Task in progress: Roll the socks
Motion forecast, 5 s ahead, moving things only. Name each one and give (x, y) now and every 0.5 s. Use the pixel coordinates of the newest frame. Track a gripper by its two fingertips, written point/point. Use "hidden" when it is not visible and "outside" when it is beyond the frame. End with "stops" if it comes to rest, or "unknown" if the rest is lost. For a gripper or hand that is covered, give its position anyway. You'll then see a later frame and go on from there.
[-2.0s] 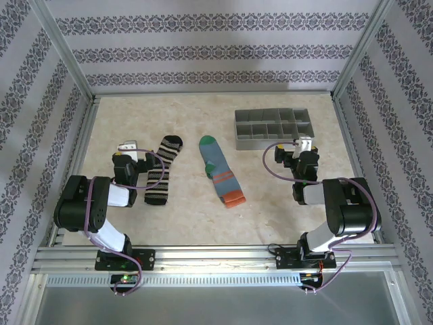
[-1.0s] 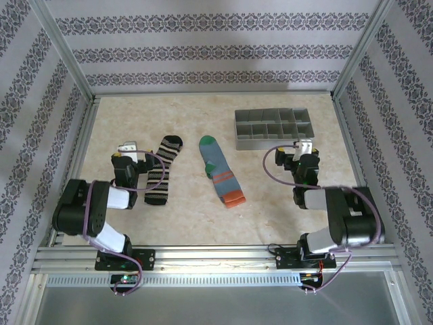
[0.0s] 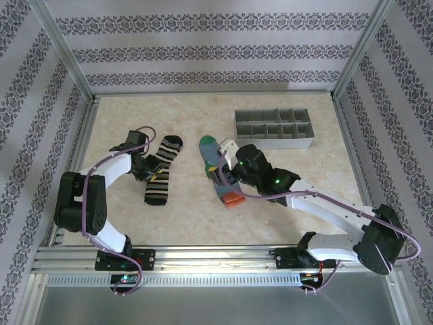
black and white striped socks: (161, 169) (184, 177) (184, 179) stops
robot's left gripper: (156, 175)/(160, 171) (184, 191)/(190, 187) (163, 182)/(168, 174) (158, 193)/(162, 184) (159, 197)/(164, 189) (163, 211)/(167, 204) (170, 211)/(173, 203) (171, 210)/(174, 203) (170, 206)/(170, 206) stops
robot's right gripper: (212, 169)/(226, 157) (195, 206)/(199, 189) (189, 220)/(188, 207) (183, 212)/(183, 211) (183, 211)/(183, 211) (183, 206)/(183, 206) (184, 206)/(184, 206) (183, 206)/(183, 206) (192, 210)/(194, 200) (182, 214)/(181, 204) (179, 205)/(179, 205)

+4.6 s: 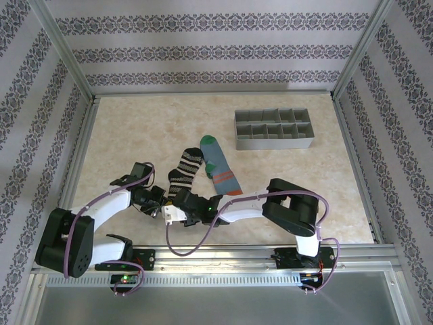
robot's left gripper: (170, 206)/(170, 206) (165, 206)/(168, 201) (159, 206)/(163, 196) (166, 208)/(169, 199) (170, 203)/(173, 194) (170, 202)/(173, 194) (174, 199)/(174, 199) (169, 209)/(169, 209) (169, 209)/(169, 209) (166, 209)/(171, 198) (168, 210)/(172, 200)
robot's right gripper: (181, 212)/(180, 203) (178, 206)/(178, 206) (181, 210)/(181, 210) (180, 204)/(180, 204) (180, 202)/(180, 202) (180, 201)/(180, 201) (181, 200)/(185, 200) (180, 220)/(181, 207) (179, 211)/(179, 207) (182, 211)/(182, 211) (184, 210)/(184, 210)

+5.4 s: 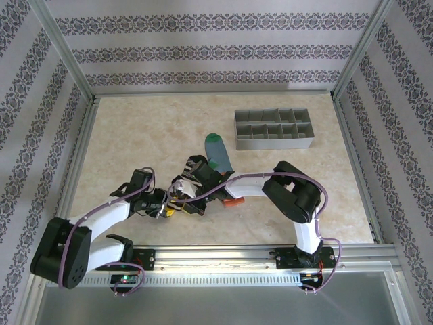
robot's left gripper: (174, 209)/(177, 201) (175, 213)/(175, 213) (174, 213)/(175, 213) (171, 213)/(176, 202) (172, 207)/(177, 195) (176, 209)/(180, 197) (179, 206)/(179, 206) (174, 215)/(174, 215) (172, 216)/(174, 211) (167, 215)/(169, 201) (171, 212)/(174, 199)
robot's right gripper: (185, 209)/(185, 209) (191, 218)/(192, 207) (183, 218)/(182, 209) (183, 211)/(183, 211) (189, 206)/(189, 206) (189, 206)/(189, 206) (191, 210)/(193, 205) (191, 226)/(189, 212) (184, 213)/(184, 213) (183, 211)/(183, 211) (181, 208)/(181, 208)

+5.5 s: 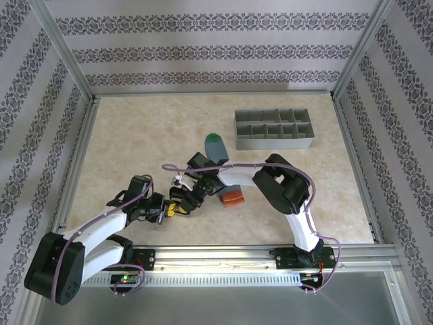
robot's left gripper: (174, 209)/(174, 208) (171, 215)/(171, 214) (171, 215)/(171, 214) (166, 218)/(170, 203) (168, 212)/(171, 200) (169, 215)/(173, 204) (171, 212)/(172, 208) (171, 212)/(173, 208) (169, 214)/(173, 204) (164, 214)/(168, 199) (169, 208)/(173, 195)
robot's right gripper: (181, 211)/(182, 209) (185, 225)/(184, 210) (179, 217)/(178, 211) (180, 213)/(180, 213) (182, 210)/(182, 210) (183, 210)/(183, 210) (192, 217)/(194, 205) (182, 219)/(181, 206) (181, 208)/(181, 208) (184, 205)/(184, 205) (185, 202)/(185, 202)

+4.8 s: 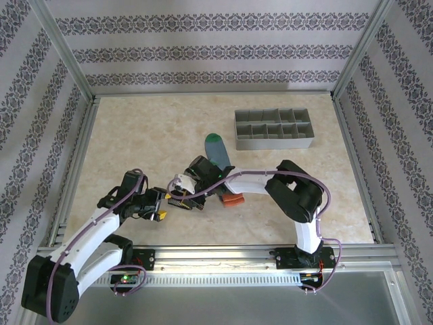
black and white striped socks: (185, 193) (185, 197) (185, 201) (184, 203) (184, 201) (183, 200) (185, 196) (187, 195) (189, 195) stops
robot's left gripper: (165, 211)/(169, 197) (172, 206)/(176, 194) (176, 204)/(176, 204) (171, 218)/(171, 217) (172, 217)/(173, 216) (164, 216)/(171, 198) (166, 209)/(171, 196) (175, 209)/(180, 196) (179, 205)/(180, 203) (179, 207)/(180, 206) (179, 207)/(180, 206)
robot's right gripper: (184, 203)/(184, 203) (186, 201)/(186, 201) (187, 203)/(187, 202) (185, 225)/(185, 210) (181, 219)/(181, 214) (180, 214)/(180, 213) (187, 206)/(187, 206) (186, 204)/(187, 204) (188, 203)/(188, 203) (188, 212)/(191, 198) (188, 210)/(188, 205)

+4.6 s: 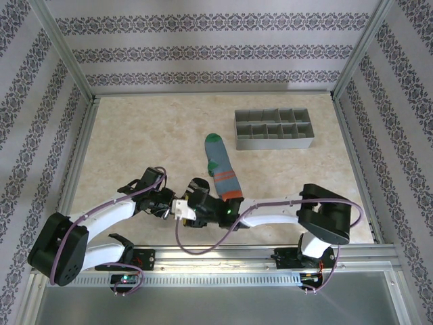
robot's left gripper: (179, 207)/(180, 206) (178, 208)/(180, 204) (165, 214)/(172, 197) (172, 209)/(179, 194) (183, 204)/(189, 193) (185, 203)/(185, 203) (185, 205)/(185, 205) (176, 210)/(183, 198) (166, 209)/(173, 191) (177, 206)/(185, 190) (183, 196)/(192, 180)
robot's right gripper: (185, 216)/(187, 201) (188, 207)/(188, 207) (190, 205)/(190, 205) (193, 202)/(193, 202) (193, 200)/(193, 200) (197, 205)/(201, 198) (190, 215)/(193, 200) (187, 205)/(187, 204) (189, 198)/(189, 198) (195, 195)/(195, 195) (197, 194)/(197, 194)

